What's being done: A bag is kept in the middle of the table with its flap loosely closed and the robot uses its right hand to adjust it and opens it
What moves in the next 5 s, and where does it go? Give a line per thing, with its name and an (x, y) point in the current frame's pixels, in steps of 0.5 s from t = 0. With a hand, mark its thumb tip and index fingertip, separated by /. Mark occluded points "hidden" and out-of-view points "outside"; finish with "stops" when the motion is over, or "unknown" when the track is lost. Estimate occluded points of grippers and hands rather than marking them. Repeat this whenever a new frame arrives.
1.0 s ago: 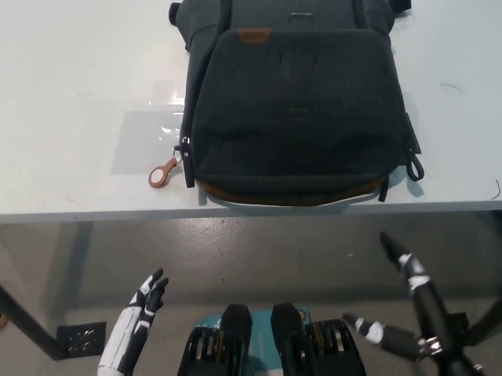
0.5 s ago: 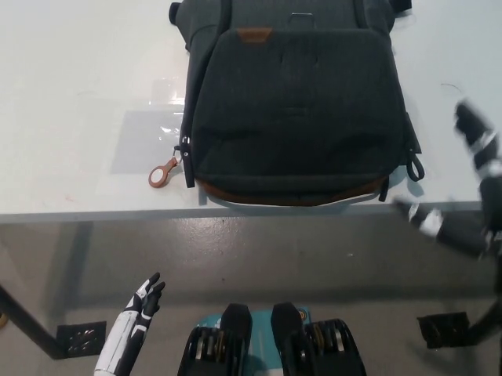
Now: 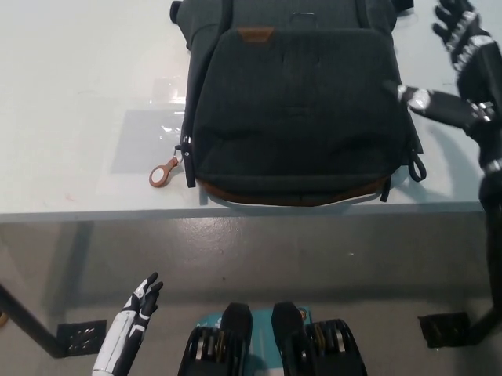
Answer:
dark gray backpack: (296, 98) (296, 98) (296, 98) (298, 98) (300, 99) (302, 112) (294, 179) stops
left hand: (157, 292)/(156, 273) (157, 293)/(156, 274) (157, 286)/(157, 268) (159, 283)/(160, 264) (162, 285)/(163, 266) (163, 292)/(164, 273) (164, 285)/(165, 266) (163, 284)/(164, 263) (162, 290)/(162, 269) (166, 286)/(166, 266) (167, 278)/(167, 259)
right hand: (384, 85)/(445, 0) (347, 83)/(386, 0) (347, 80)/(378, 27) (364, 74)/(382, 42) (383, 91)/(395, 58) (380, 197)/(384, 172) (341, 355)/(350, 269) (345, 374)/(353, 324) (378, 374)/(416, 298) (366, 352)/(415, 271) (362, 350)/(410, 267)

